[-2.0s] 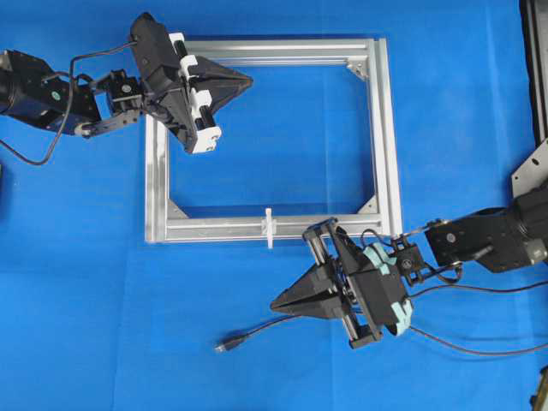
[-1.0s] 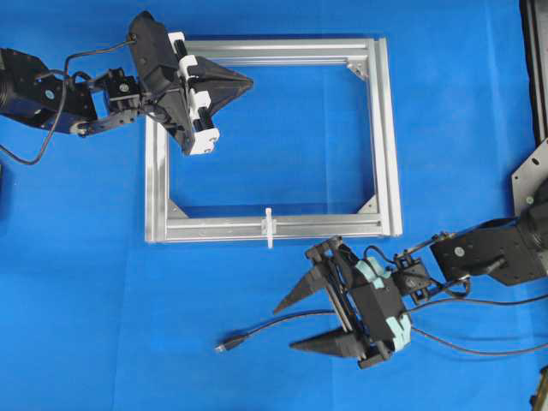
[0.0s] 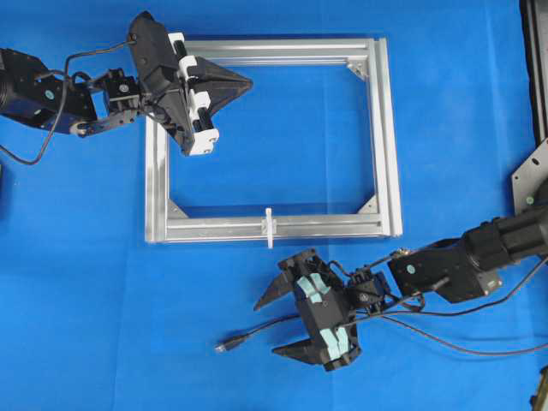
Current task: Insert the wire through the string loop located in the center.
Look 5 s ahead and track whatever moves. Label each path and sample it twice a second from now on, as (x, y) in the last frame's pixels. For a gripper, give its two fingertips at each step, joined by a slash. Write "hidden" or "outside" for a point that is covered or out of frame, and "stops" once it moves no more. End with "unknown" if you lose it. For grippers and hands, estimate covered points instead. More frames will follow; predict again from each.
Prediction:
black wire with USB plug: (381, 318) (381, 318) (381, 318) (380, 316) (380, 313) (380, 312) (380, 312) (380, 312) (384, 309) (401, 298) (424, 278)
robot's right gripper: (271, 358)/(254, 310) (267, 347)/(257, 320) (261, 333)/(261, 332) (260, 333)/(260, 331) (263, 330)/(263, 328) (264, 329)/(263, 328) (264, 329)/(263, 328) (264, 329)/(263, 328) (264, 329)/(263, 328) (300, 314)/(300, 313) (345, 294)/(345, 292)

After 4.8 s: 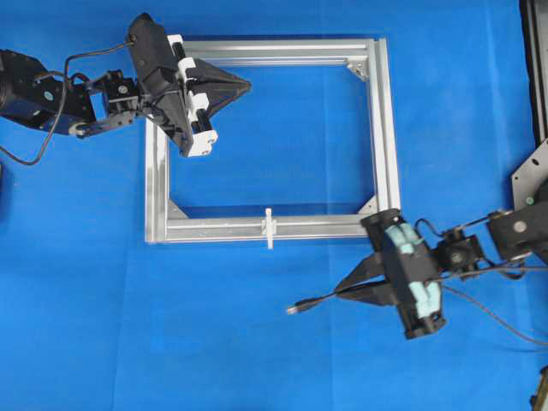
black wire with USB plug: (425, 284) (424, 269) (423, 234) (423, 234) (423, 234) (423, 234) (423, 234) (422, 234) (413, 237) (397, 247) (393, 249)
robot's right gripper: (338, 297)/(338, 295) (338, 276)/(338, 275) (329, 223)/(329, 221) (330, 222)/(330, 221) (330, 222)/(330, 221) (330, 222)/(330, 221) (330, 222)/(330, 221) (330, 222)/(330, 221) (314, 225)/(314, 223) (278, 227)/(278, 226) (273, 228)/(273, 226)

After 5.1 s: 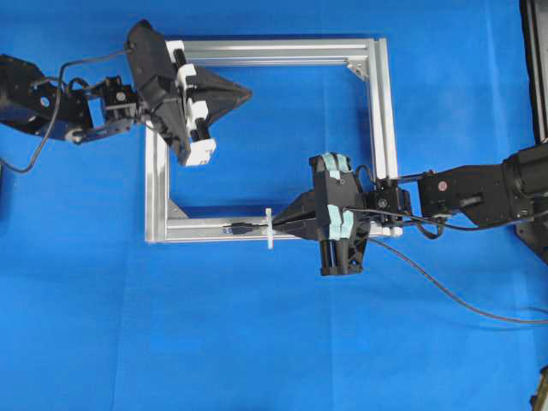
robot's left gripper: (246, 102)/(247, 106) (221, 198)/(221, 202) (210, 234)/(210, 238) (212, 240)/(211, 245) (218, 215)/(210, 275) (234, 219)/(229, 275) (237, 219)/(232, 275) (237, 219)/(232, 275) (236, 219)/(232, 275) (236, 222)/(233, 272) (235, 241)/(234, 249)

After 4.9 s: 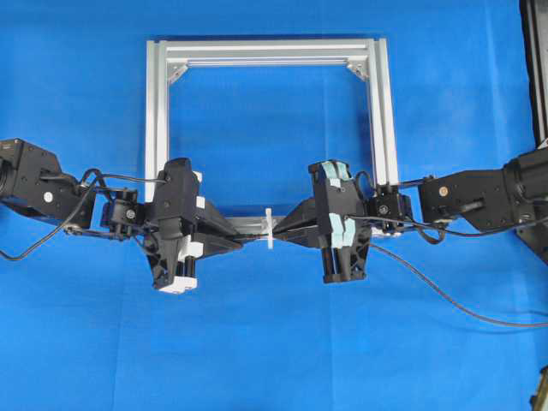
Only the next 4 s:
black wire with USB plug: (392, 255) (379, 259) (366, 264) (348, 269) (324, 276) stops
robot's left gripper: (235, 240)/(234, 249) (235, 241)/(234, 249) (226, 239)/(225, 248) (160, 228)/(159, 236) (105, 222)/(104, 231) (103, 223)/(102, 232) (107, 204)/(98, 253) (112, 201)/(103, 251) (115, 194)/(104, 247)
robot's right gripper: (273, 233)/(273, 232) (274, 238)/(274, 234) (275, 262)/(273, 209) (280, 263)/(277, 210) (280, 264)/(277, 210) (280, 264)/(277, 211) (280, 264)/(277, 211) (288, 260)/(285, 203) (295, 255)/(291, 195)

